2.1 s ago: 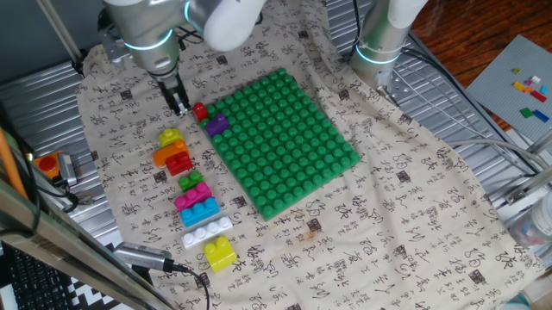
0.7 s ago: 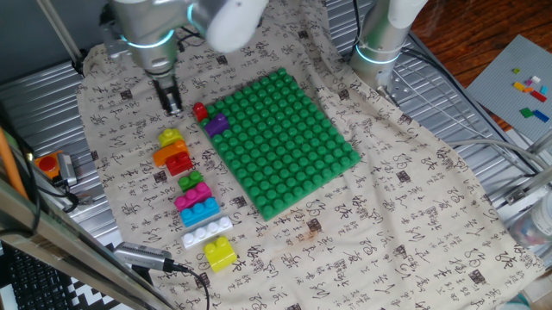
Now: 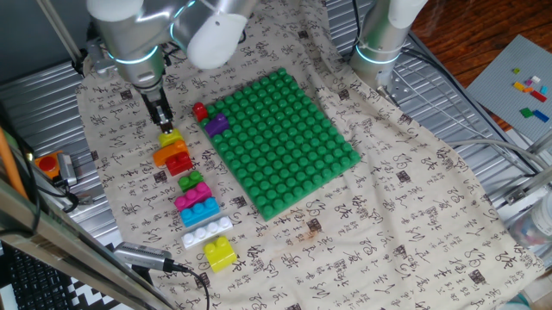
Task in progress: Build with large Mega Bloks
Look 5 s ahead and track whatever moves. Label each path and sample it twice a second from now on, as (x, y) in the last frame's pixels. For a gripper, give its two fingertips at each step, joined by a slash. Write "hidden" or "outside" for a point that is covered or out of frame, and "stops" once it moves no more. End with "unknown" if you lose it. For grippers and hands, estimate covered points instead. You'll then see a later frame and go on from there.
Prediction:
small yellow block: (171, 139) (171, 139) (171, 139) (171, 139) (171, 140) (172, 139) (181, 128) (191, 126) (195, 128) stops
gripper: (168, 130)/(164, 119) (168, 136)/(163, 125) (167, 138)/(162, 127) (168, 139)/(163, 129) (170, 141)/(165, 131) (171, 138)/(167, 131) (178, 128)/(174, 121) (190, 126)/(186, 118) (194, 130)/(190, 122) stops

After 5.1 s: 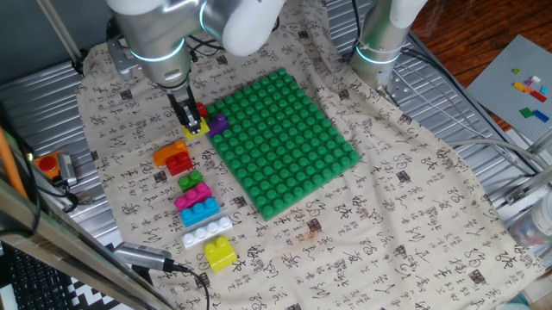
small yellow block: (196, 128) (215, 130) (221, 134) (226, 138) (228, 141) stops
gripper: (194, 130)/(190, 122) (213, 131)/(208, 124) (222, 137)/(217, 129) (226, 138)/(221, 131) (229, 141)/(224, 134) stops

